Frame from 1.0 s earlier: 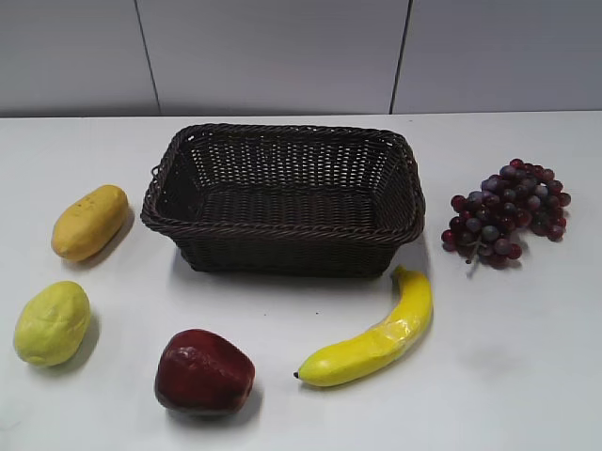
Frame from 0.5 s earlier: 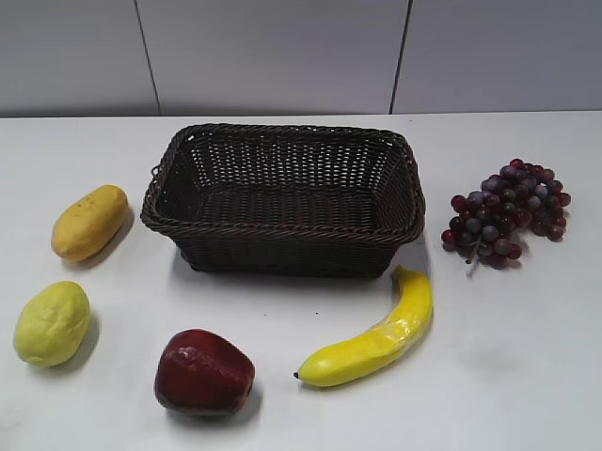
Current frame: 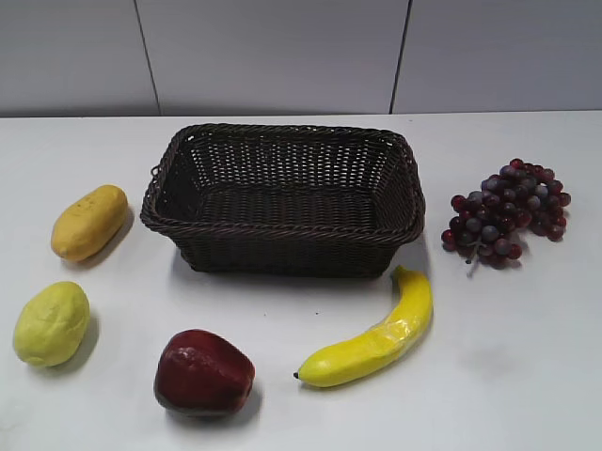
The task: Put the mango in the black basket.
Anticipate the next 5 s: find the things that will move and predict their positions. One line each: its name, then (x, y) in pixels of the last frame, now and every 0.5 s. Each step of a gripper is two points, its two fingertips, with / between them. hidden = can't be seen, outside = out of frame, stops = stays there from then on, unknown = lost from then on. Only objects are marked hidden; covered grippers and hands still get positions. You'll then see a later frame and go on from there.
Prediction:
orange-yellow mango: (89, 223) (89, 223) (89, 223) (89, 223) (93, 221) (96, 222) (94, 130) (219, 118) (253, 189) (254, 205) (255, 208)
robot's left gripper: outside outside outside (12, 202)/(67, 220) (63, 211)/(113, 229) (79, 223)/(118, 238) (67, 157)/(109, 171) (201, 88)/(241, 105) (253, 166)/(291, 192) (182, 49)/(226, 84) outside/(27, 75)

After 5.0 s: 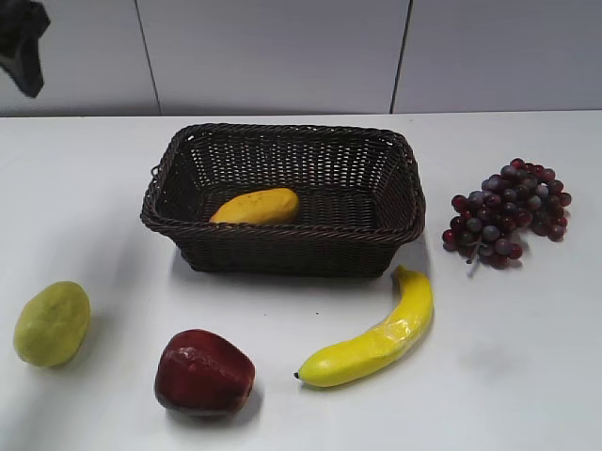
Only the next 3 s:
robot's left gripper: outside/(17, 85) outside outside outside outside outside outside

